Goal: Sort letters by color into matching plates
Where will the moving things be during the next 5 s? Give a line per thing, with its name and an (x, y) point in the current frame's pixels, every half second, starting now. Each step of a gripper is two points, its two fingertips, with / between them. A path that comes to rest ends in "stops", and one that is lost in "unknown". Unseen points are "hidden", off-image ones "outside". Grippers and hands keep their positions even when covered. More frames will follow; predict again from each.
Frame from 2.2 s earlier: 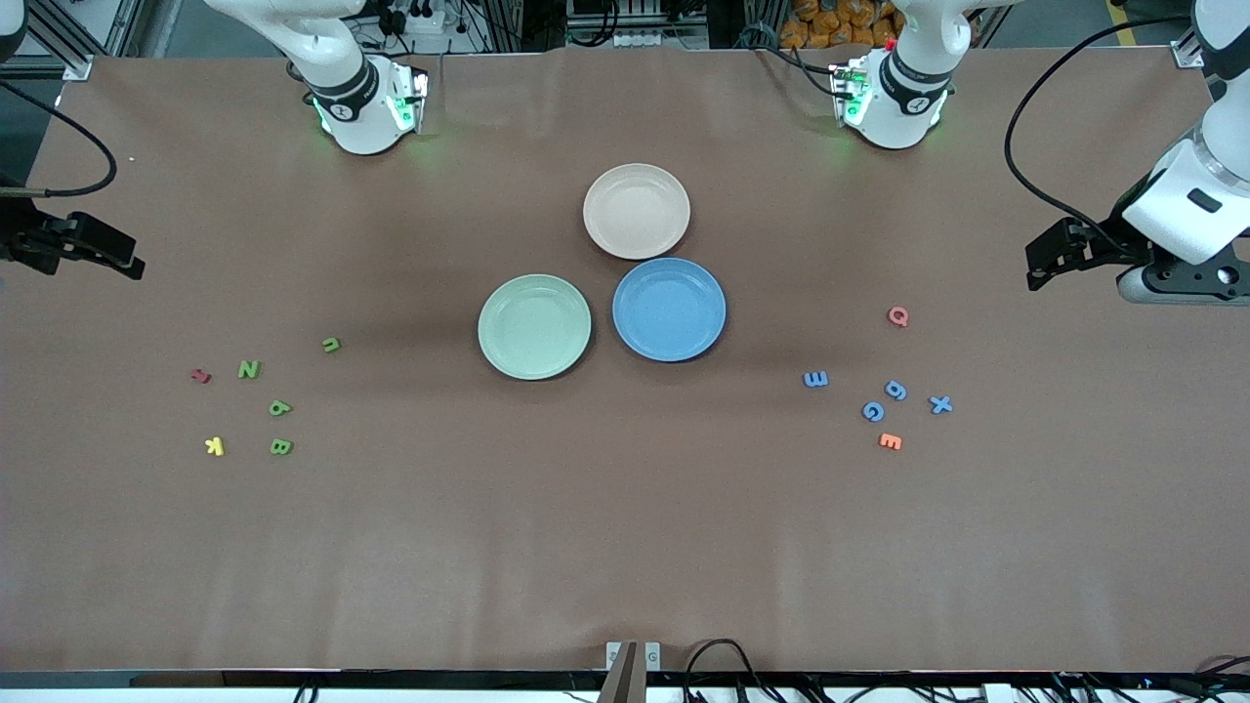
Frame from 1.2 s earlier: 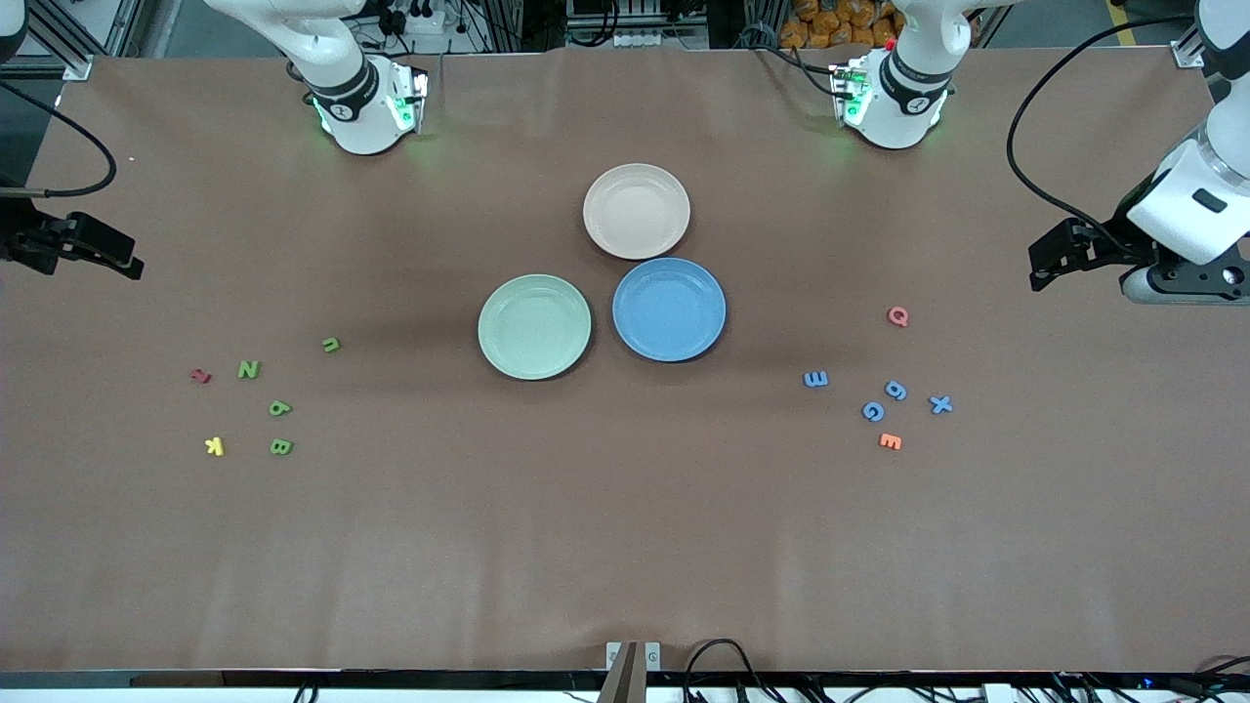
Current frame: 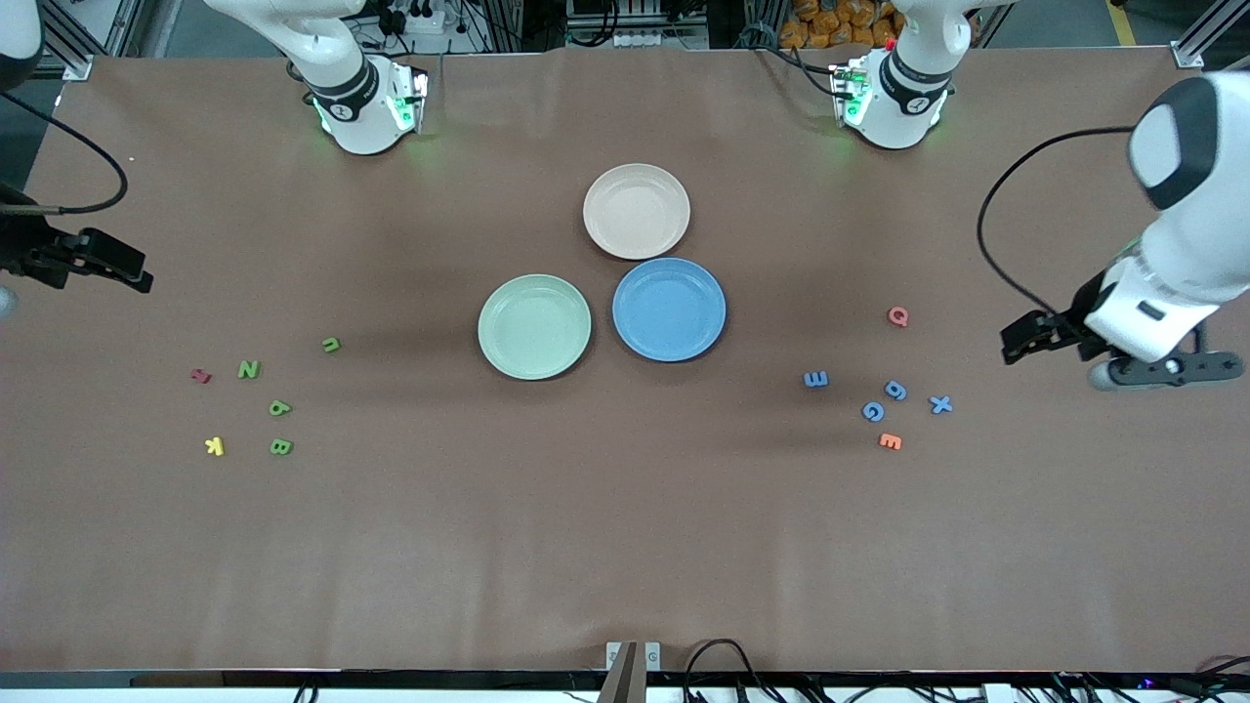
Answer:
robot's left gripper: (1008, 360)/(1077, 356) (962, 382)/(1023, 378) (932, 390)/(987, 386) (921, 396)/(973, 393) (929, 404)/(981, 401) (922, 405)/(973, 402) (919, 407)/(969, 406) (921, 409)/(969, 407) (921, 409)/(961, 407) (929, 411)/(951, 410) (933, 413)/(951, 412)
robot's right gripper: (71, 282)/(148, 286) (103, 328)/(177, 331) (166, 348)/(227, 362) (240, 347)/(283, 371) (263, 337)/(293, 371) (275, 344)/(291, 387) (286, 351)/(298, 395) (304, 353)/(310, 398) (311, 344)/(316, 389) (322, 337)/(329, 381) (326, 328)/(334, 372)

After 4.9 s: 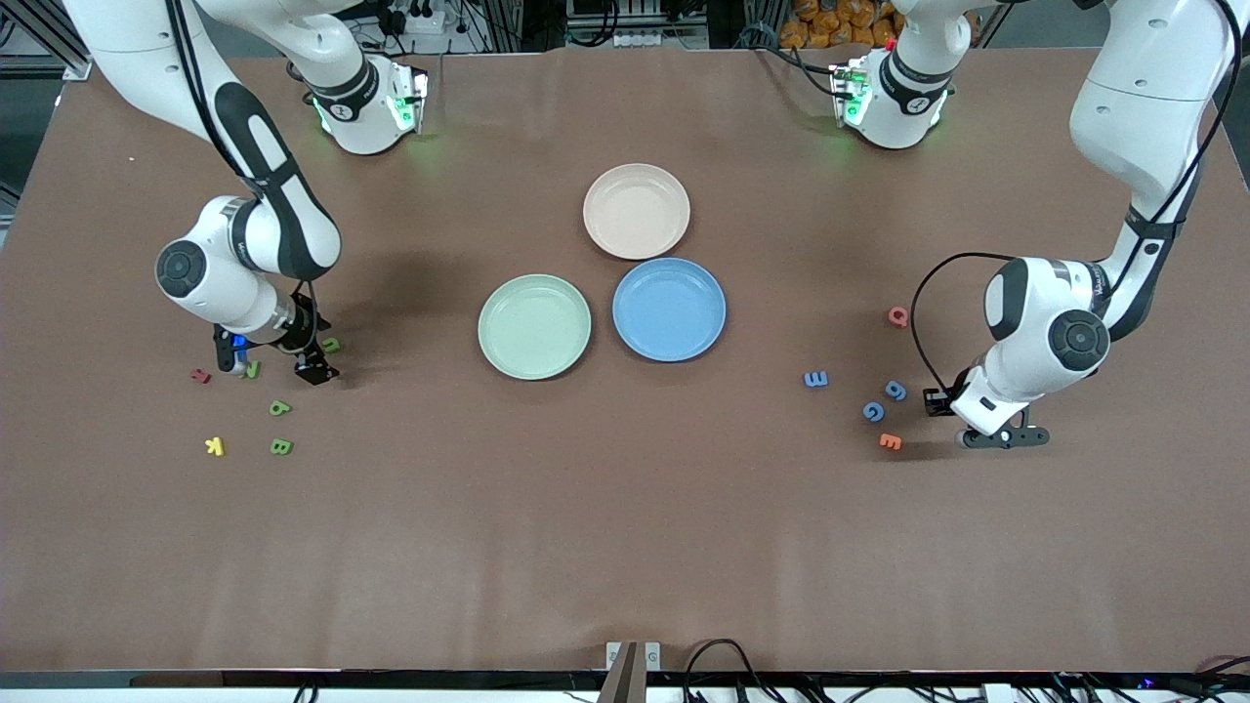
robot's left gripper: (932, 412)/(950, 411) (943, 419)/(962, 418) (932, 420)/(952, 419) (880, 414)/(901, 414) (827, 401)/(847, 401) (766, 378)/(786, 376) (728, 362)/(748, 359) (693, 339)/(712, 335) (672, 324)/(689, 319) stops
robot's right gripper: (326, 329)/(334, 373) (327, 327)/(334, 370) (329, 331)/(335, 367) (330, 335)/(336, 363) (331, 343)/(335, 360) (331, 346)/(335, 357) (334, 346)/(343, 354) (344, 357)/(357, 359) (390, 358)/(404, 356) (449, 340)/(463, 337) (491, 326)/(505, 323)

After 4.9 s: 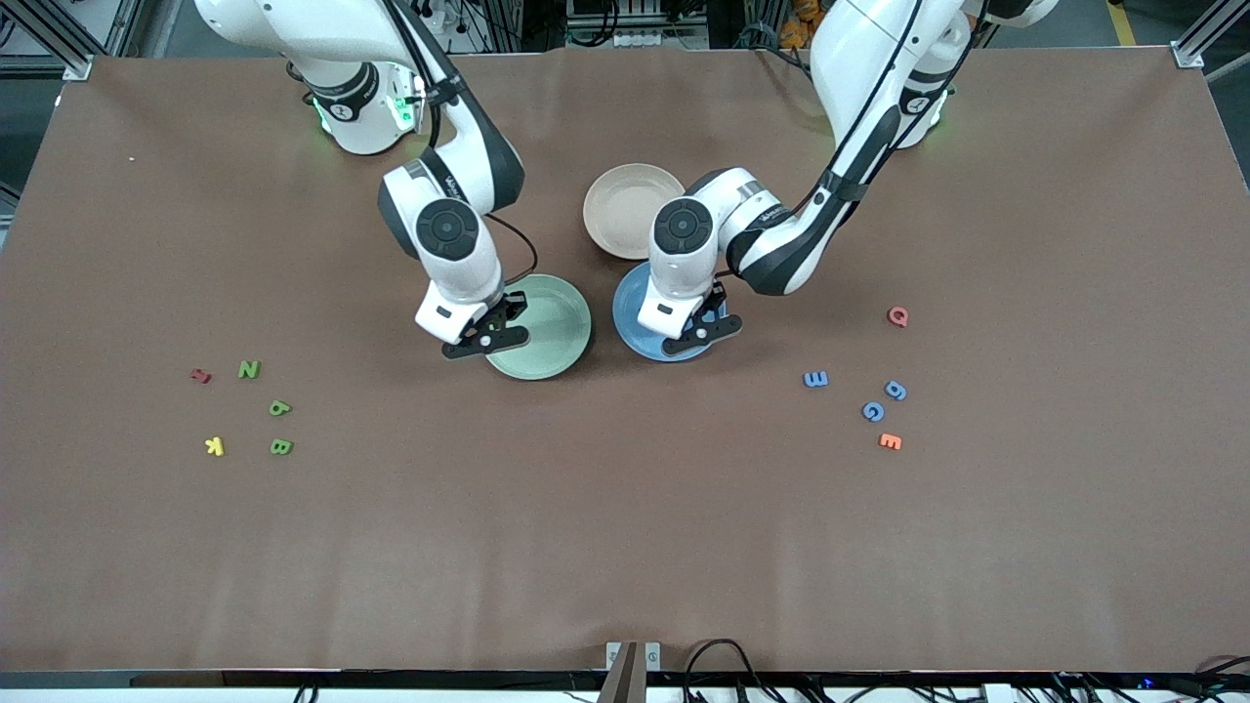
robot's left gripper: (667, 327)/(693, 317) (658, 333)/(705, 315) (687, 359)/(737, 346) (741, 385)/(795, 379) (771, 393)/(826, 392) (785, 396)/(839, 395) (782, 379)/(833, 379) (798, 380)/(848, 381) (794, 378)/(844, 379) (789, 377)/(835, 379) (797, 383)/(836, 384)
robot's right gripper: (485, 328)/(499, 325) (499, 324)/(519, 319) (474, 324)/(526, 313) (407, 353)/(462, 343) (319, 382)/(375, 367) (255, 377)/(311, 361) (206, 364)/(261, 357) (193, 355)/(245, 353) (218, 365)/(266, 365) stops

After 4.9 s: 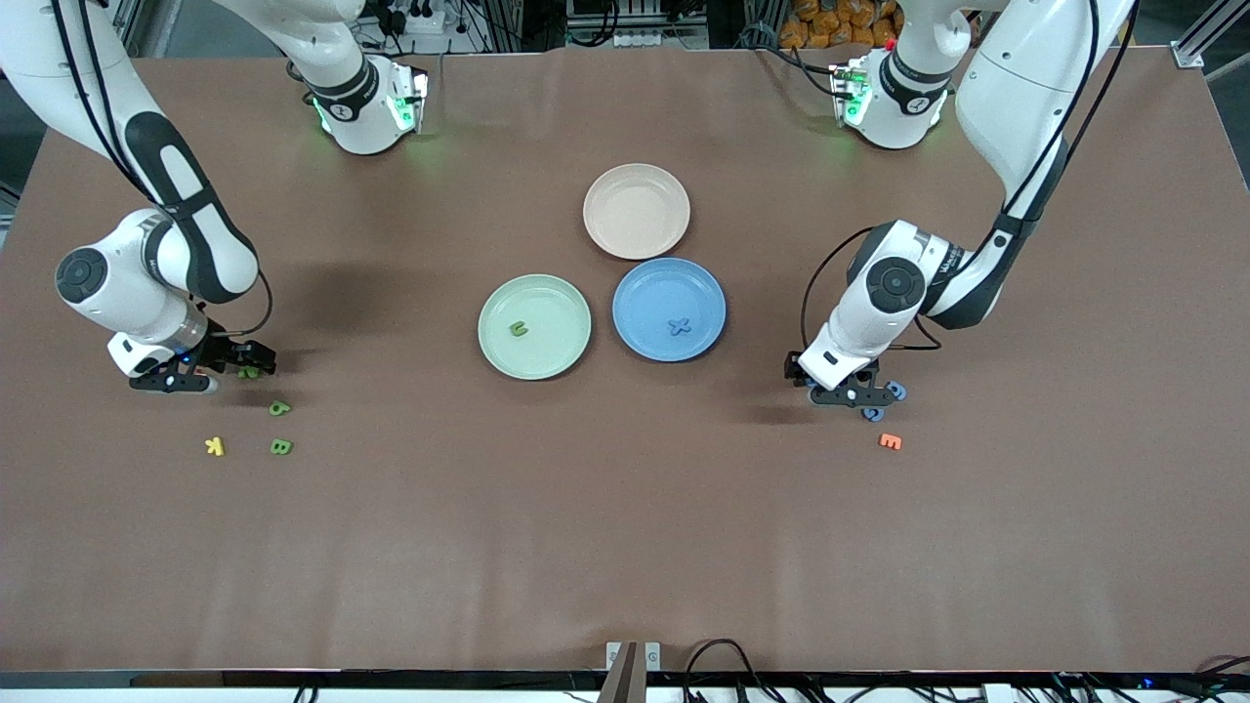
green letter N: (248, 369) (248, 369) hidden hidden hidden hidden hidden hidden hidden hidden (523, 332)
robot's left gripper: (796, 383)/(836, 383) (797, 384)/(835, 383) (799, 385)/(832, 383) (804, 386)/(827, 384) (802, 385)/(823, 384) (794, 385)/(815, 384) (771, 382)/(793, 381) (747, 371)/(769, 369) (727, 361)/(748, 357) (703, 345)/(724, 340) (686, 331)/(706, 325)
robot's right gripper: (224, 368)/(271, 369) (235, 371)/(266, 372) (241, 373)/(257, 374) (266, 376)/(281, 379) (302, 376)/(317, 381) (334, 372)/(349, 377) (390, 364)/(405, 368) (467, 338)/(484, 342) (509, 316)/(525, 320) (511, 317)/(527, 321) (497, 320)/(530, 326)

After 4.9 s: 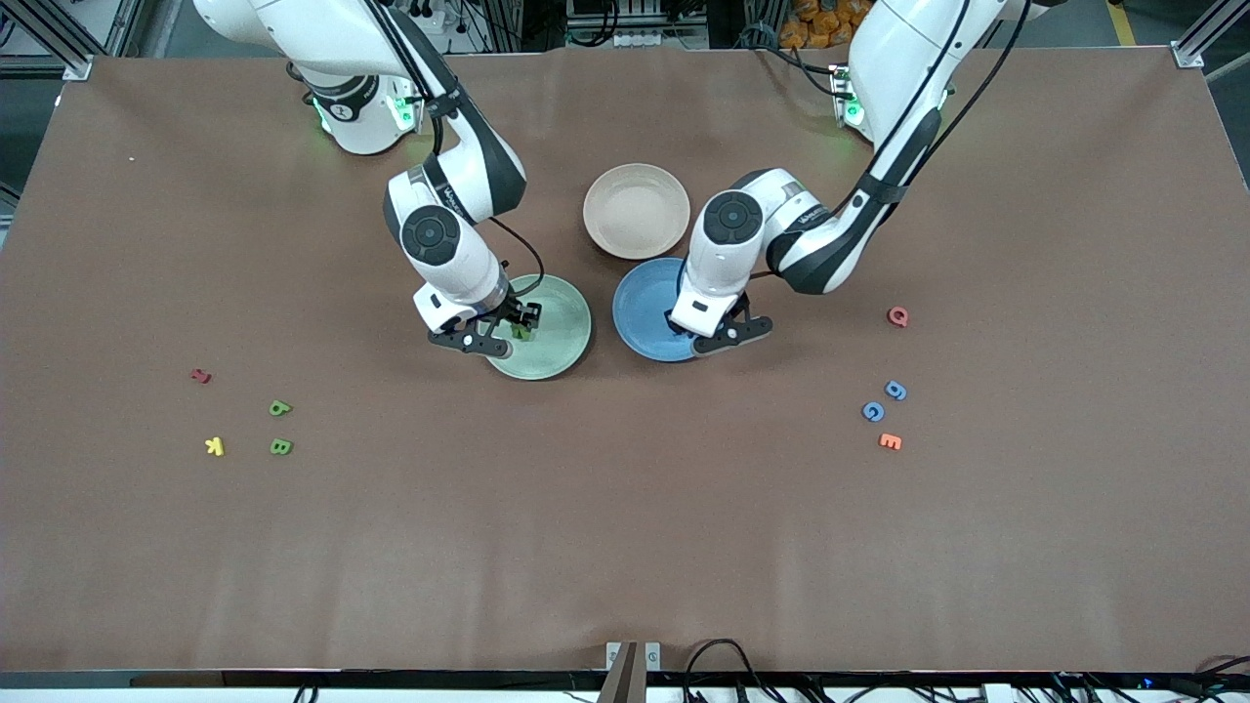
robot's left gripper: (689, 334)/(709, 328) (675, 323)/(695, 316) (657, 325)/(700, 308) (671, 337)/(717, 317) (722, 368)/(773, 354) (762, 381)/(815, 376) (792, 389)/(845, 392) (823, 399)/(875, 406) (848, 409)/(899, 420) stops
robot's right gripper: (501, 320)/(528, 325) (483, 324)/(532, 329) (442, 351)/(493, 346) (363, 377)/(416, 367) (278, 391)/(331, 382) (233, 399)/(285, 395) (239, 416)/(290, 413) (240, 416)/(290, 413) (247, 412)/(297, 410) (250, 409)/(299, 407) (262, 412)/(288, 411)

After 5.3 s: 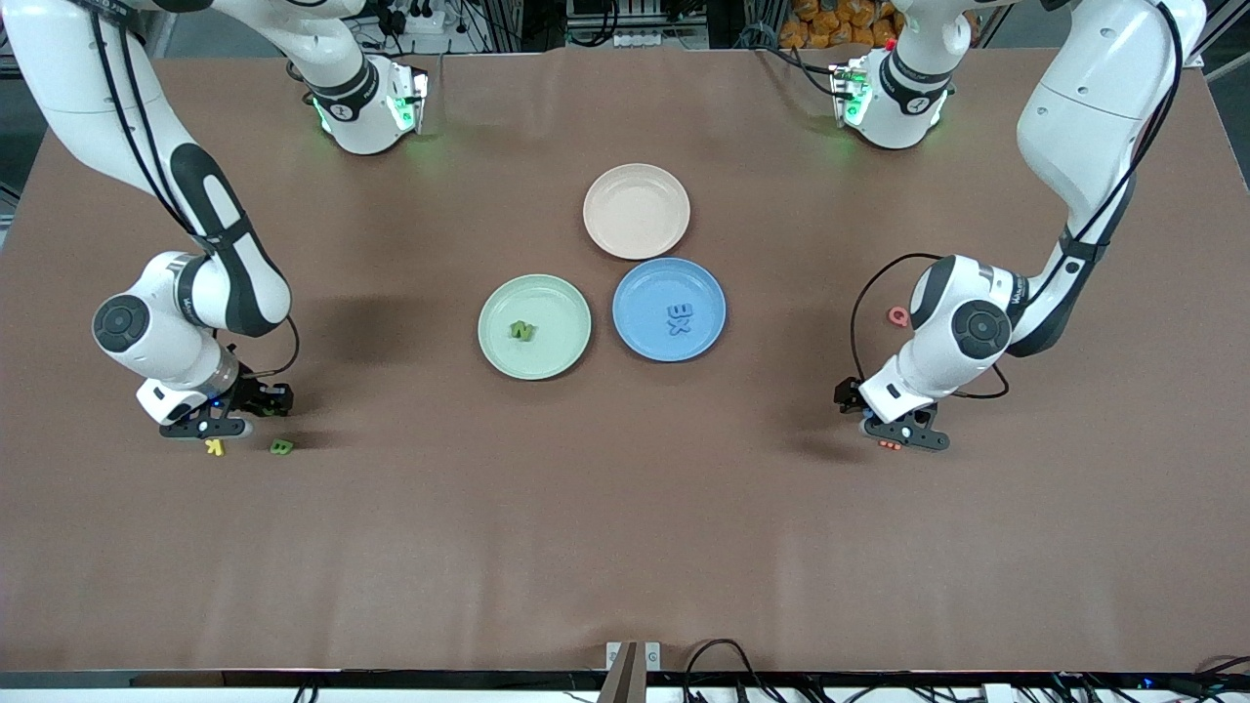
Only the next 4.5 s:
robot's left gripper: (843, 410)/(891, 420) (851, 407)/(895, 416) (853, 408)/(895, 416) (861, 411)/(883, 416) (862, 412)/(882, 415) (846, 409)/(865, 411) (786, 387)/(806, 387) (725, 357)/(744, 353) (686, 331)/(704, 325) (659, 321)/(677, 315)
robot's right gripper: (262, 412)/(284, 411) (262, 412)/(283, 411) (269, 407)/(289, 406) (317, 405)/(337, 407) (383, 387)/(403, 388) (456, 360)/(476, 361) (504, 334)/(524, 335) (521, 326)/(550, 330) (493, 336)/(542, 343) (404, 383)/(453, 391)

